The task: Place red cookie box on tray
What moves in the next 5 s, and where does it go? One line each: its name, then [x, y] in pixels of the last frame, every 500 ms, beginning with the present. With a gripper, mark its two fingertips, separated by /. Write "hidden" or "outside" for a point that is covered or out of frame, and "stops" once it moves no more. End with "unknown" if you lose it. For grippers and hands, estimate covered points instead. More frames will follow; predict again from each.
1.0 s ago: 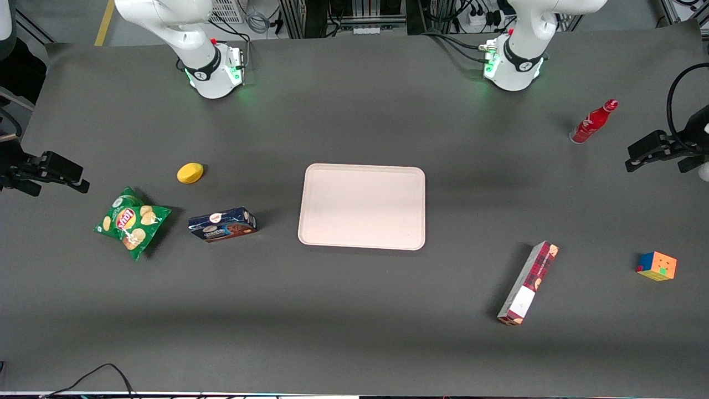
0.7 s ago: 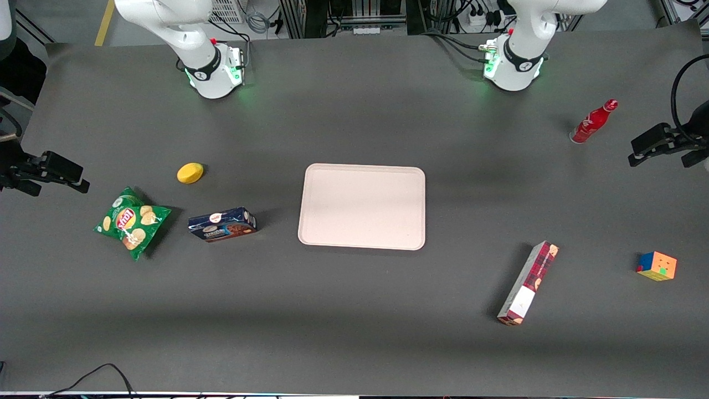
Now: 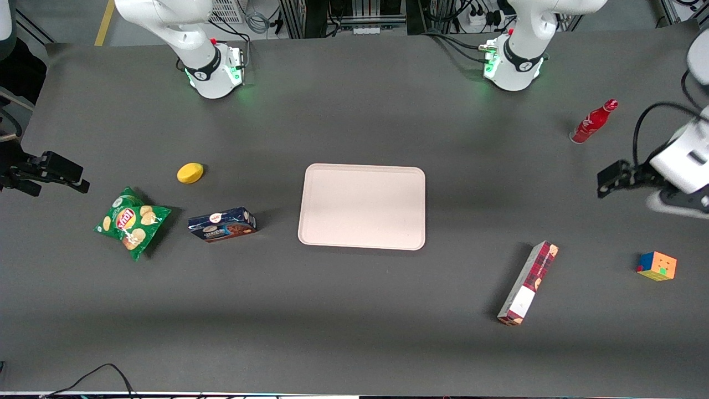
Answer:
red cookie box: [528, 284] [528, 284] [528, 284] [528, 284] [528, 284] [528, 284] [527, 284] [531, 272] [509, 232] [459, 199] [430, 196]
gripper: [600, 193]/[648, 199] [569, 227]/[609, 241] [533, 244]/[567, 262] [523, 258]/[554, 274] [514, 268]/[544, 285] [517, 277]/[536, 287] [521, 280]/[528, 284] [528, 275]/[536, 278] [517, 223]/[527, 224] [444, 201]/[453, 202] [416, 193]/[424, 194]

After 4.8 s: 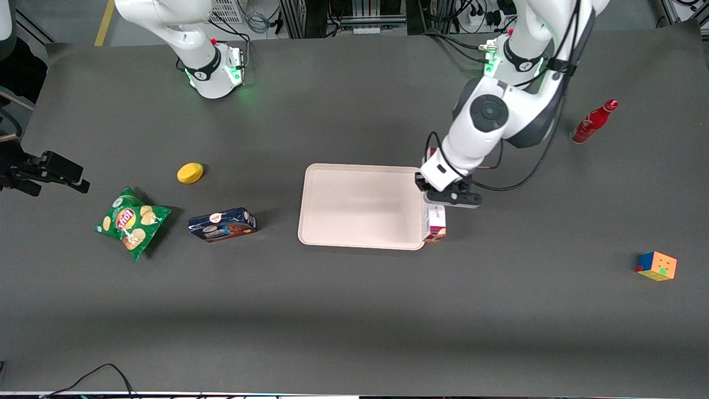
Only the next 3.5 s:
red cookie box: [434, 195] [425, 197] [415, 198] [410, 200] stops
gripper: [427, 195]/[435, 196] [410, 198]/[418, 198] [404, 198]/[411, 198] [402, 199]/[415, 200] [400, 204]/[429, 205] [460, 213]/[497, 215] [564, 190]/[605, 193] [613, 134]/[659, 136]

